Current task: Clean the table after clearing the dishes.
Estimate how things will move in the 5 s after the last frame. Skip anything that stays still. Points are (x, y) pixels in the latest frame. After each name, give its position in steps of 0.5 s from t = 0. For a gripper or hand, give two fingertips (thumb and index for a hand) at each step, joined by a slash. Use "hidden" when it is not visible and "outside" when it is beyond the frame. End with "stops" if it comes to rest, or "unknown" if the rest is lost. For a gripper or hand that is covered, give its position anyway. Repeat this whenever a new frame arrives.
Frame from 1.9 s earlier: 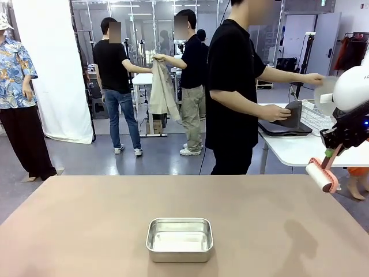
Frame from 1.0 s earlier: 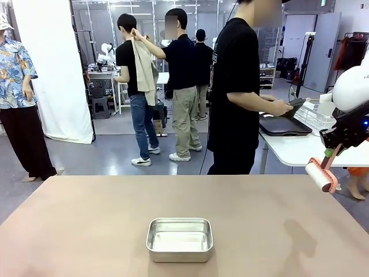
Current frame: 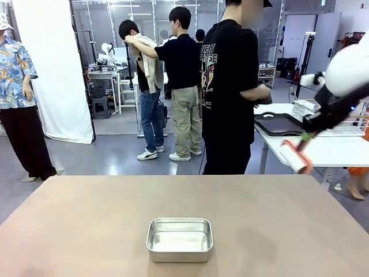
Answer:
pink lint roller: (299, 153) (225, 157) (181, 181) (181, 189) (182, 194) (179, 212) (178, 222) stops
dark gray cloth: (261, 98) hidden hidden hidden hidden hidden hidden hidden hidden hidden (264, 110)
hand on the left: (266, 87)/(269, 91) (243, 95)/(245, 100) (232, 137)/(229, 143) (244, 134)/(242, 141) outside outside (174, 145)/(172, 153) (138, 162)/(136, 168) (143, 161)/(142, 166) (148, 164)/(146, 170) (150, 167)/(148, 173)
hand on the right: (264, 85)/(268, 89) outside outside outside outside outside outside outside outside outside (215, 168)/(217, 174)
robot's right gripper: (307, 136)/(301, 137) (235, 139)/(232, 142) (185, 162)/(183, 167) (183, 169)/(182, 175) (183, 174)/(182, 179) (181, 196)/(180, 202) (179, 205)/(178, 211) (180, 206)/(179, 212) (180, 205)/(180, 211) (180, 204)/(180, 211) (184, 197)/(183, 217)

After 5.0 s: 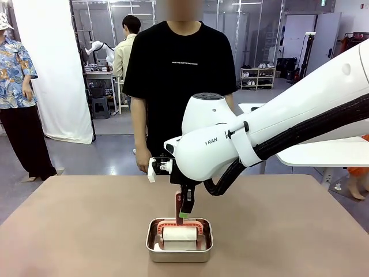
hand on the left: (150, 167)/(148, 173) (142, 170)/(141, 175) (140, 171)/(137, 175) (144, 171)/(142, 175) stops
hand on the right: (215, 168)/(217, 174) (200, 170)/(202, 175) (204, 171)/(206, 175) stops
robot's right gripper: (184, 197)/(183, 217) (183, 183)/(181, 205) (185, 175)/(184, 197) (185, 176)/(184, 198) (185, 176)/(184, 198) (185, 176)/(184, 198) (190, 163)/(184, 182) (222, 158)/(212, 156) (277, 149)/(279, 124) (337, 137)/(346, 107) outside

